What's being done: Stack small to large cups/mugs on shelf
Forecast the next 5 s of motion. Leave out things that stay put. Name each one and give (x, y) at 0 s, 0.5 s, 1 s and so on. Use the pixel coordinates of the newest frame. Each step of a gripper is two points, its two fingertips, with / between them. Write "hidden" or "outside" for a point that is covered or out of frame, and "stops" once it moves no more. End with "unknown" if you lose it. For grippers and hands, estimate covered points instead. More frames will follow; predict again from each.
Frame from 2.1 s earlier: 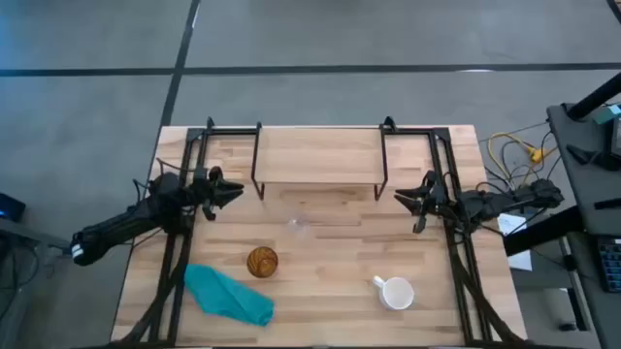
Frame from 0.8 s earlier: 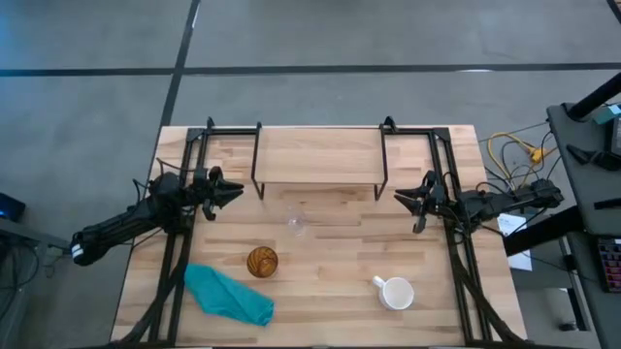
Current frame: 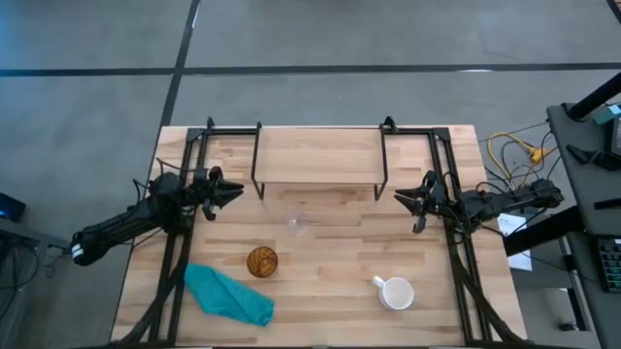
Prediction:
robot's left gripper: (245, 189)/(245, 192) (245, 189)/(245, 192) (243, 182)/(243, 186) (236, 188)/(235, 193) (244, 172)/(243, 178) (242, 161)/(241, 166) (252, 174)/(251, 179) (281, 205)/(278, 209) (287, 222)/(285, 227) (294, 228)/(292, 233) (296, 227)/(293, 232)
robot's right gripper: (393, 194)/(394, 191) (393, 194)/(394, 191) (393, 194)/(394, 191) (384, 191)/(385, 188) (359, 195)/(360, 191) (347, 198)/(349, 193) (339, 205)/(340, 200) stops

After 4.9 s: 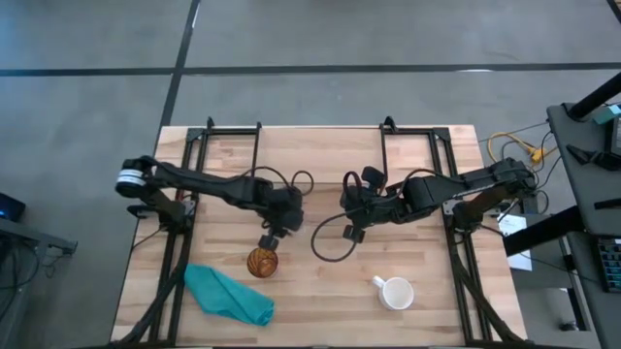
small clear plastic cup: (296, 222) (296, 222) (296, 222) (299, 220) (308, 211) (306, 193) (296, 173) (285, 153) (283, 149) (285, 152) (288, 155)
robot's left gripper: (295, 229)/(293, 234) (295, 225)/(293, 230) (291, 224)/(289, 229) (292, 225)/(292, 225) (305, 217)/(305, 217) (302, 190)/(302, 190) (287, 154)/(287, 154) stops

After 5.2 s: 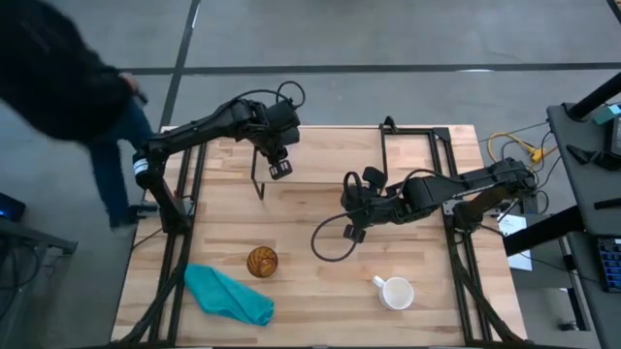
robot's left gripper: (285, 156)/(285, 156) (286, 156)/(286, 156) (287, 158)/(287, 158) (291, 153)/(293, 159) (294, 150)/(295, 156) (276, 176)/(277, 182) (274, 211)/(274, 218) (285, 225)/(285, 232) (301, 223)/(301, 229) stops
robot's right gripper: (342, 203)/(344, 199) (342, 203)/(344, 199) (342, 203)/(344, 199) (343, 203)/(345, 199) (345, 206)/(346, 202) (360, 208)/(362, 204) (362, 207)/(363, 203) (390, 252)/(390, 248) (410, 276)/(412, 272) (409, 285)/(411, 282) (408, 286)/(410, 283)

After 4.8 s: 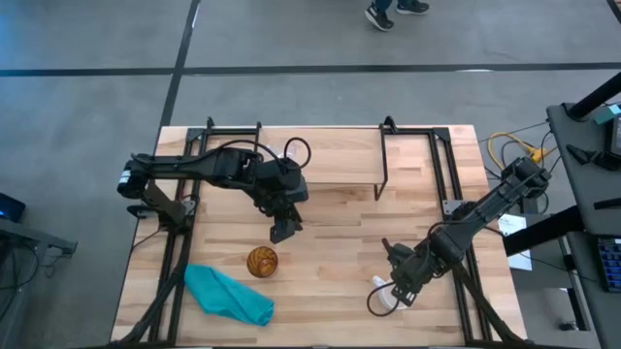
white mug: (395, 293) (392, 294) (390, 294) (389, 295) (389, 295) (389, 295) (388, 295) (381, 280) (372, 237) (351, 199) (335, 176)
robot's left gripper: (302, 222)/(303, 228) (302, 222)/(302, 228) (300, 221)/(301, 227) (300, 221)/(300, 227) (300, 221)/(300, 227) (300, 220)/(300, 226) (302, 215)/(302, 221) (303, 206)/(302, 213) (302, 204)/(301, 211) (310, 179)/(310, 186) (317, 174)/(317, 181)
robot's right gripper: (407, 287)/(409, 284) (408, 285)/(410, 282) (404, 287)/(406, 285) (402, 289)/(404, 287) (402, 289)/(404, 287) (401, 288)/(404, 285) (398, 286)/(399, 286) (395, 279)/(395, 279) (389, 221)/(389, 221) (364, 181)/(364, 181) (341, 160)/(341, 160)

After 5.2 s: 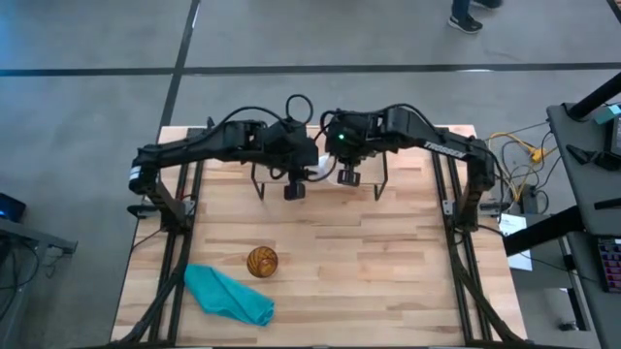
white mug: (332, 171) (336, 170) (335, 169) (334, 169) (336, 168) (335, 168) (332, 170) (329, 170) (334, 164) (336, 159) (338, 154)
robot's left gripper: (318, 165)/(318, 172) (316, 157)/(317, 164) (318, 157)/(318, 164) (321, 160)/(321, 167) (321, 162)/(322, 165) (321, 162)/(321, 166) (320, 162)/(321, 165) (320, 162)/(321, 164) (327, 154)/(327, 156) (337, 153)/(337, 154) (339, 146)/(339, 147)
robot's right gripper: (338, 155)/(338, 155) (343, 158)/(343, 158) (340, 155)/(340, 155) (341, 154)/(341, 154) (342, 154)/(342, 154) (342, 154)/(342, 154) (345, 154)/(345, 152) (346, 158)/(348, 150) (355, 160)/(357, 153) (370, 148)/(372, 143) (374, 150)/(376, 145)

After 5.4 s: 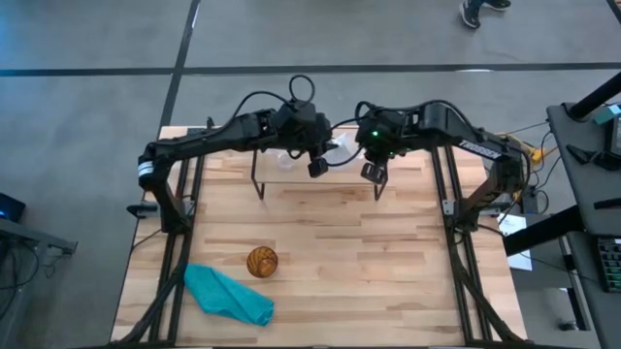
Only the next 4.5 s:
white mug: (340, 150) (339, 150) (337, 149) (335, 147) (334, 146) (334, 146) (335, 146) (344, 144) (352, 148) (355, 153)
robot's left gripper: (336, 141)/(336, 142) (335, 141)/(335, 142) (335, 140)/(335, 142) (332, 139)/(333, 141) (332, 142)/(333, 144) (330, 140)/(330, 142) (329, 140)/(330, 142) (328, 141)/(329, 146) (313, 128)/(315, 134) (304, 137)/(305, 143)
robot's right gripper: (364, 154)/(366, 149) (357, 158)/(359, 154) (351, 162)/(352, 156) (348, 161)/(348, 157) (348, 157)/(349, 153) (348, 155)/(349, 152) (349, 150)/(349, 150) (363, 147)/(363, 147) (367, 156)/(367, 156) (372, 159)/(372, 159)

